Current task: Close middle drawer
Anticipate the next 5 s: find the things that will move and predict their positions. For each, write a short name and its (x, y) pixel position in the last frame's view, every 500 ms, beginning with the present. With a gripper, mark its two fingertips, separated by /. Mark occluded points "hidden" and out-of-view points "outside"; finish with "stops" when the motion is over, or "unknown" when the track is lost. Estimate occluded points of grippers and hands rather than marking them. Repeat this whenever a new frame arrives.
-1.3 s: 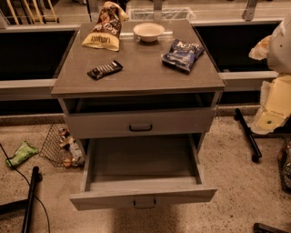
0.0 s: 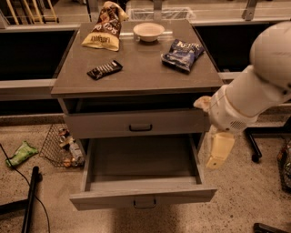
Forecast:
gray drawer with black handle: (143, 170) (143, 170) (143, 170) (143, 170) (143, 170) (143, 170) (143, 170) (143, 167) (143, 162) stops
robot gripper: (194, 105)/(208, 167) (179, 131)/(188, 187) (172, 148)/(180, 199) (169, 162)/(177, 207) (165, 175)/(174, 215) (168, 199)/(171, 214) (169, 208)/(170, 213) (169, 209)/(170, 212) (169, 208)/(170, 211) (168, 205)/(170, 214) (168, 197)/(172, 223)

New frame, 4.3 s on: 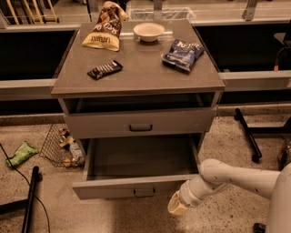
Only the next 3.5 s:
gray drawer with black handle: (143, 162) (143, 162) (143, 160) (142, 158) (142, 156) (142, 152) (142, 148) (142, 145)
robot gripper: (168, 208)/(170, 211) (168, 200)/(171, 220) (168, 195)/(171, 216) (168, 191)/(170, 204) (168, 187)/(169, 193) (169, 181)/(170, 184) (170, 176)/(171, 179) (170, 173)/(171, 176)

